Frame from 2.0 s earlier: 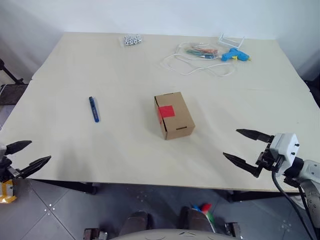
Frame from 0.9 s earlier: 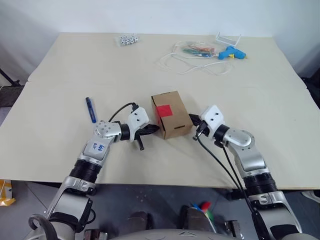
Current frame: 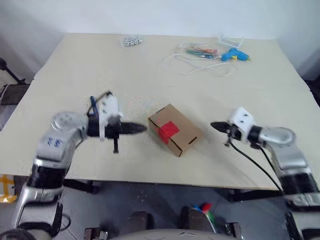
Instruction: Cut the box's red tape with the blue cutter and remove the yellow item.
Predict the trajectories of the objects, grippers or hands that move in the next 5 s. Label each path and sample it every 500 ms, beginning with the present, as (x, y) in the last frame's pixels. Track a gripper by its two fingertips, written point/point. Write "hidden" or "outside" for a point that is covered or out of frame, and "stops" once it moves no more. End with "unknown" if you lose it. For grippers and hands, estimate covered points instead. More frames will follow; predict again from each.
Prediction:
cardboard box with red tape: (175, 130) (177, 130) (169, 137) (169, 137) (179, 143) (197, 143) (206, 144) (204, 144) (209, 145) (210, 145) (213, 145)
blue cutter: (94, 109) (94, 109) (94, 109) hidden (97, 107) (97, 107) hidden (91, 110) (97, 108) (98, 108) (102, 106)
left gripper: (147, 127)/(147, 129) (151, 118)/(150, 121) (148, 170)/(147, 172) (129, 119)/(129, 121) (160, 143)/(159, 146) (168, 137)/(167, 139) (138, 104)/(139, 110) (39, 135)/(60, 145) (31, 137)/(59, 141) (74, 113)/(98, 109) (83, 117)/(107, 112)
right gripper: (210, 124)/(210, 125) (192, 145)/(192, 148) (191, 124)/(191, 125) (207, 145)/(207, 147) (197, 140)/(197, 142) (208, 126)/(208, 127) (235, 101)/(234, 105) (226, 110)/(218, 133) (244, 106)/(231, 135) (257, 106)/(243, 135) (255, 109)/(239, 136)

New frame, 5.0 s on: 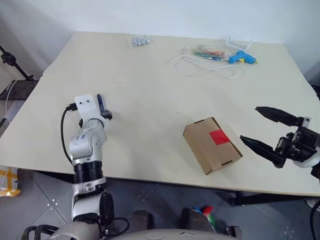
cardboard box with red tape: (213, 145) (213, 145) (210, 145) (210, 145) (210, 145) (210, 145) (206, 137) (205, 136) (204, 136) (201, 135) (198, 134)
blue cutter: (102, 106) hidden hidden hidden hidden (176, 171) (178, 171) (178, 170) (178, 169) (178, 166) (178, 163)
left gripper: (83, 117)/(107, 112) (91, 115)/(110, 111) (98, 113)/(103, 113) (118, 129)/(121, 129) (143, 149)/(144, 150) (168, 169)/(167, 172) (169, 169)/(168, 172) (169, 168)/(168, 171) (169, 167)/(167, 170) (168, 163)/(166, 166) (167, 158)/(166, 163)
right gripper: (255, 109)/(239, 136) (251, 106)/(237, 134) (252, 106)/(237, 133) (235, 126)/(223, 146) (213, 151)/(207, 162) (191, 175)/(190, 178) (189, 167)/(189, 170) (188, 172)/(188, 174) (188, 169)/(188, 173) (195, 169)/(191, 177) (201, 168)/(194, 181)

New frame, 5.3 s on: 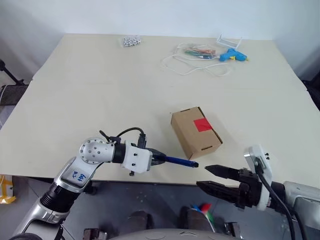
cardboard box with red tape: (196, 133) (196, 133) (196, 133) (196, 133) (196, 133) (201, 134) stops
blue cutter: (178, 161) (182, 161) (183, 160) (184, 160) (187, 161) (213, 181) (260, 132) (244, 116) (232, 112) (230, 114) (227, 117)
left gripper: (166, 156)/(165, 160) (171, 155)/(169, 160) (173, 155)/(172, 160) (174, 155)/(173, 160) (173, 155)/(171, 160) (136, 142)/(137, 155) (178, 117)/(177, 119) (195, 118)/(194, 120) (201, 120)/(200, 122) stops
right gripper: (205, 167)/(196, 183) (196, 165)/(187, 174) (189, 160)/(180, 167) (182, 157)/(178, 161) (181, 158)/(179, 161) (228, 180)/(224, 185) (271, 133)/(270, 136) (252, 116)/(250, 119) (238, 113)/(237, 116) (237, 116)/(236, 118) (235, 119)/(234, 121)

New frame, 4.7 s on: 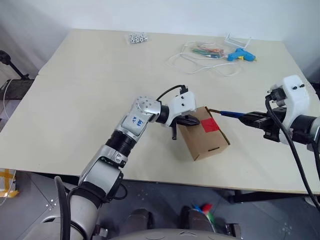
blue cutter: (230, 114) (225, 119) (224, 123) (227, 128) (230, 131) (234, 135) (237, 141) (239, 145) (233, 143) (237, 138) (241, 141)
left gripper: (200, 121)/(199, 123) (200, 121)/(199, 123) (200, 122)/(199, 124) (201, 124)/(200, 126) (202, 125)/(201, 127) (202, 126)/(202, 128) (202, 126)/(202, 128) (202, 127)/(202, 129) (200, 126)/(200, 128) (202, 128)/(201, 130) (202, 129)/(202, 131)
right gripper: (239, 116)/(238, 119) (232, 121)/(230, 123) (230, 127)/(229, 130) (232, 137)/(230, 140) (235, 142)/(234, 144) (239, 147)/(237, 149) (240, 156)/(239, 158) (242, 161)/(241, 163) (237, 157)/(235, 159) (243, 153)/(241, 155) (247, 156)/(245, 158)

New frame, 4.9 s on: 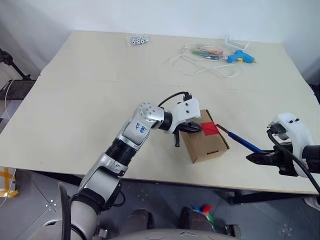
blue cutter: (241, 140) (242, 139) (242, 121) (230, 126) (230, 128) (230, 130) (233, 133) (234, 128) (230, 132) (231, 138) (235, 147)
right gripper: (247, 155)/(246, 157) (247, 154)/(245, 156) (247, 136)/(245, 138) (235, 140)/(233, 142) (234, 145)/(232, 146) (234, 146)/(233, 149) (238, 149)/(237, 151) (239, 143)/(238, 145) (235, 145)/(233, 147) (236, 152)/(234, 154) (241, 161)/(239, 163)

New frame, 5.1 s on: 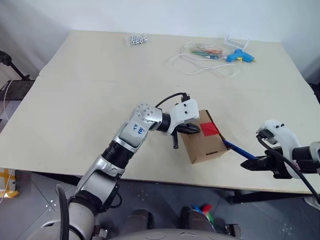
cardboard box with red tape: (203, 136) (203, 136) (201, 136) (199, 135) (198, 135) (188, 138) (174, 140) (172, 140) (173, 140) (174, 140) (175, 140)
blue cutter: (236, 149) (254, 138) (288, 123) (272, 133) (268, 136) (264, 134) (262, 133) (263, 133) (265, 134) (266, 135) (267, 135)
left gripper: (201, 130)/(200, 131) (200, 130)/(200, 131) (192, 125)/(192, 127) (161, 135)/(160, 137) (164, 140)/(164, 142) (168, 142)/(167, 144) (154, 146)/(154, 148) (156, 141)/(156, 142) (165, 128)/(165, 130) (169, 129)/(169, 131) (168, 130)/(167, 133)
right gripper: (242, 163)/(240, 165) (262, 156)/(260, 158) (287, 139)/(285, 141) (281, 133)/(272, 138) (231, 128)/(229, 131) (205, 140)/(204, 142) (190, 146)/(190, 149) (188, 143)/(188, 145) (187, 134)/(187, 136) (185, 135)/(185, 137) (191, 138)/(191, 140)

